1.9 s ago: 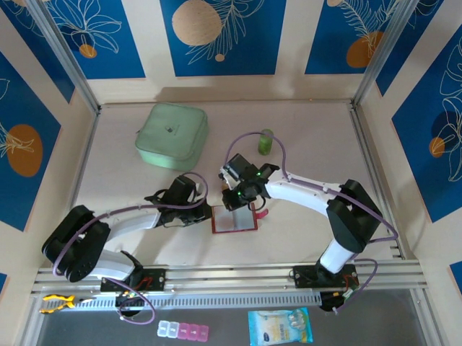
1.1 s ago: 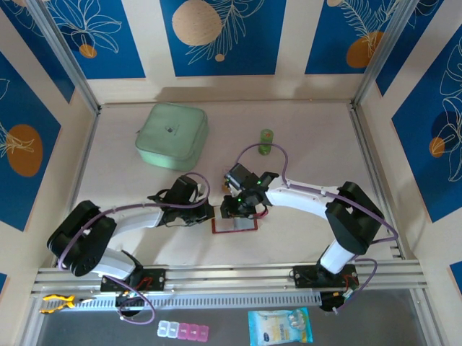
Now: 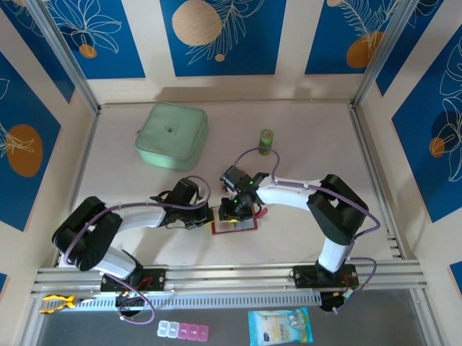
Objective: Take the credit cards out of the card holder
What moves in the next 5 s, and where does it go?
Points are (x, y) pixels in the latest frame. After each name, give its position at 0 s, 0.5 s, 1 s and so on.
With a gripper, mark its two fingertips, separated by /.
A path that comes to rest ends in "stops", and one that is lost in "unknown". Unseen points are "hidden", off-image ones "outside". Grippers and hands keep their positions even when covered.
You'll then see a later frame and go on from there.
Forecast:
robot's left gripper: (213, 219)/(213, 219) (213, 220)/(213, 220) (212, 219)/(212, 219) (214, 214)/(214, 214) (218, 208)/(218, 208) (218, 210)/(218, 210) (218, 216)/(220, 215) (217, 217)/(223, 215) (217, 218)/(224, 215) (221, 218)/(226, 216) (223, 218)/(228, 216)
robot's right gripper: (224, 219)/(230, 219) (226, 218)/(233, 218) (231, 218)/(237, 218) (231, 218)/(237, 219) (231, 219)/(237, 219) (229, 220)/(235, 221) (229, 220)/(234, 221) (229, 220)/(234, 221) (230, 221)/(233, 222) (230, 221)/(233, 222) (236, 211)/(240, 213)

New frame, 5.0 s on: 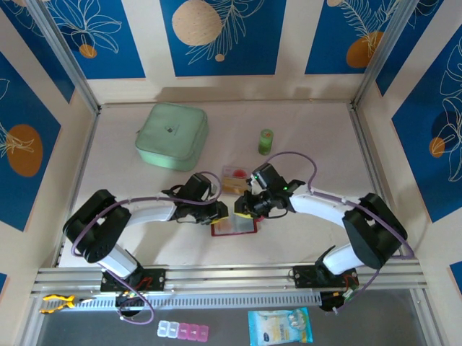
robot's left gripper: (222, 218)/(228, 216) (236, 213)/(243, 210) (241, 212)/(251, 209) (240, 211)/(249, 208) (226, 213)/(232, 211) (216, 221)/(220, 220) stops
robot's right gripper: (235, 211)/(240, 213) (254, 205)/(259, 208) (259, 205)/(265, 208) (258, 206)/(262, 209) (243, 213)/(245, 214) (244, 222)/(246, 223) (242, 219)/(245, 220) (232, 218)/(236, 220) (230, 220)/(233, 221) (228, 220)/(233, 221) (231, 218)/(236, 219)

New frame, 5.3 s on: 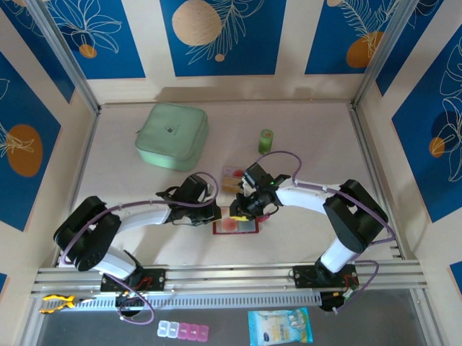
first red and white credit card: (229, 220) (229, 220) (229, 220) (229, 219) (231, 219) (235, 219) (238, 218) (238, 218) (239, 215) (244, 200) (240, 184)
robot's right gripper: (232, 216)/(237, 217) (233, 219)/(239, 221) (233, 220)/(239, 221) (233, 220)/(237, 221) (235, 218)/(236, 219) (247, 219)/(248, 219) (246, 218)/(246, 218) (243, 217)/(245, 217) (243, 214)/(243, 214) (248, 201)/(249, 201) (251, 189)/(251, 188)

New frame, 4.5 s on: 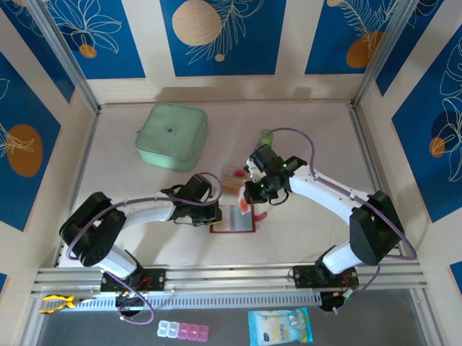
first red and white credit card: (244, 200) (240, 184) (237, 171) stops
robot's left gripper: (221, 220)/(221, 220) (217, 215)/(219, 215) (209, 212)/(212, 211) (204, 209)/(207, 208) (204, 209)/(207, 209) (208, 209)/(211, 208) (211, 213)/(212, 213) (211, 218)/(211, 218) stops
robot's right gripper: (248, 201)/(249, 200) (251, 188)/(251, 188) (242, 165)/(242, 164) (242, 165)/(242, 165) (242, 167)/(242, 164) (240, 172)/(241, 170) (225, 188)/(227, 187) (227, 202)/(230, 202) (222, 216)/(227, 216) (226, 218)/(231, 219) (229, 218)/(234, 218)

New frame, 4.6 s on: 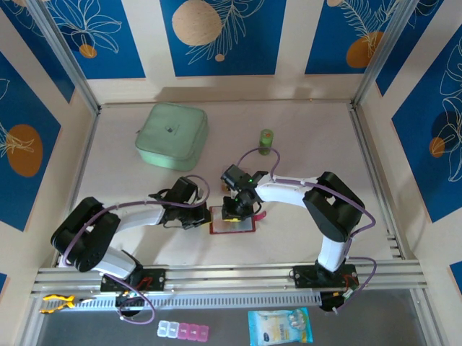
robot's left gripper: (210, 220)/(210, 220) (210, 220)/(210, 220) (214, 215)/(217, 214) (218, 216)/(224, 214) (222, 216)/(227, 214) (218, 217)/(225, 214) (220, 216)/(225, 214) (227, 210)/(233, 208) (242, 213)/(245, 212) (246, 213)/(251, 211) (247, 210)/(254, 207)
robot's right gripper: (227, 219)/(232, 219) (229, 218)/(234, 218) (232, 218)/(236, 218) (233, 218)/(236, 219) (233, 218)/(236, 219) (233, 218)/(236, 219) (233, 218)/(236, 219) (239, 210)/(243, 212) (254, 207)/(258, 208) (259, 209)/(263, 211) (257, 211)/(261, 213)

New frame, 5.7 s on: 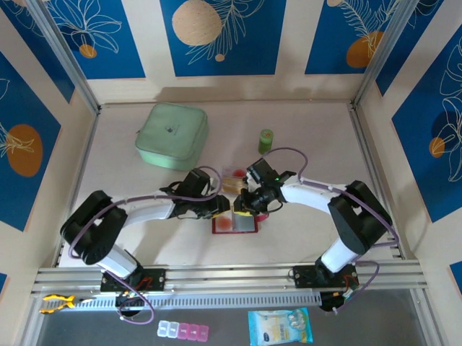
robot's left gripper: (223, 211)/(229, 208) (217, 217)/(220, 215) (217, 217)/(218, 216) (217, 217)/(218, 216) (216, 218)/(218, 217) (214, 221)/(216, 220) (219, 214)/(220, 214) (220, 219)/(220, 219) (217, 220)/(217, 220) (212, 220)/(212, 220) (213, 216)/(213, 216)
robot's right gripper: (236, 211)/(240, 212) (230, 215)/(234, 216) (228, 218)/(231, 218) (227, 218)/(231, 219) (231, 218)/(235, 219) (233, 219)/(236, 219) (233, 219)/(237, 219) (233, 219)/(237, 219) (234, 218)/(238, 219) (232, 218)/(236, 219) (231, 217)/(234, 218)

